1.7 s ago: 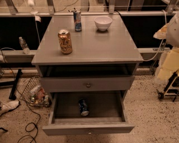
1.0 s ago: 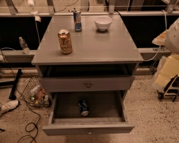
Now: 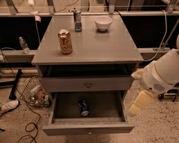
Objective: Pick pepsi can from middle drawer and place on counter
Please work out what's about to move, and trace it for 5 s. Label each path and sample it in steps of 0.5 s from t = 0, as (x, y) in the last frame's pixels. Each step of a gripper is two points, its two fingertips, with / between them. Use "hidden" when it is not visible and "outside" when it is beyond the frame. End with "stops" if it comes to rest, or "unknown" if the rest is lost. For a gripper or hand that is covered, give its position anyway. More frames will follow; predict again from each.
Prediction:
robot gripper: (131, 75)/(130, 115) (126, 80)/(122, 118) (124, 84)/(117, 118) (119, 90)/(112, 118) (117, 94)/(109, 119) (114, 97)/(106, 119) (111, 98)/(103, 119) (106, 99)/(98, 118) (102, 100)/(94, 118) (98, 99)/(90, 116) (94, 100)/(86, 115)

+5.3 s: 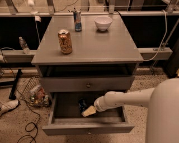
blue Pepsi can: (84, 107) (84, 107) (84, 107) (84, 107) (84, 107) (83, 106) (83, 106) (84, 104) (85, 102) (86, 104) (92, 101)
robot gripper: (91, 100)/(83, 115) (87, 101)/(80, 116) (84, 100)/(77, 115) (83, 100)/(76, 114) (83, 101)/(77, 112) (83, 102)/(79, 110) (84, 103)/(79, 109) (86, 101)/(82, 108) (88, 99)/(84, 107) (89, 100)/(86, 109) (95, 96)/(92, 107)

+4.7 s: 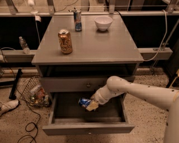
blue Pepsi can: (88, 104) (94, 100) (98, 96) (100, 92) (102, 89) (102, 85) (102, 82) (103, 71) (103, 61) (101, 55) (99, 49)
robot gripper: (90, 99)/(87, 109) (97, 95)/(94, 106) (101, 91)/(98, 102) (103, 87)/(101, 99) (105, 83)/(103, 96) (104, 79)/(103, 92) (103, 76)/(103, 89) (104, 65)/(104, 78) (103, 54)/(105, 69) (101, 48)/(103, 62) (99, 42)/(101, 56)

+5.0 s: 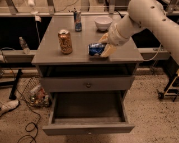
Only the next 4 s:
blue Pepsi can: (99, 49) (98, 47) (98, 44) (97, 43) (97, 45) stops
robot gripper: (99, 42)/(101, 56) (98, 40)/(101, 53) (98, 37)/(100, 51) (97, 36)/(99, 50) (96, 33)/(102, 54) (96, 29)/(105, 58) (101, 27)/(110, 56) (111, 25)/(119, 53) (126, 23)/(132, 51)

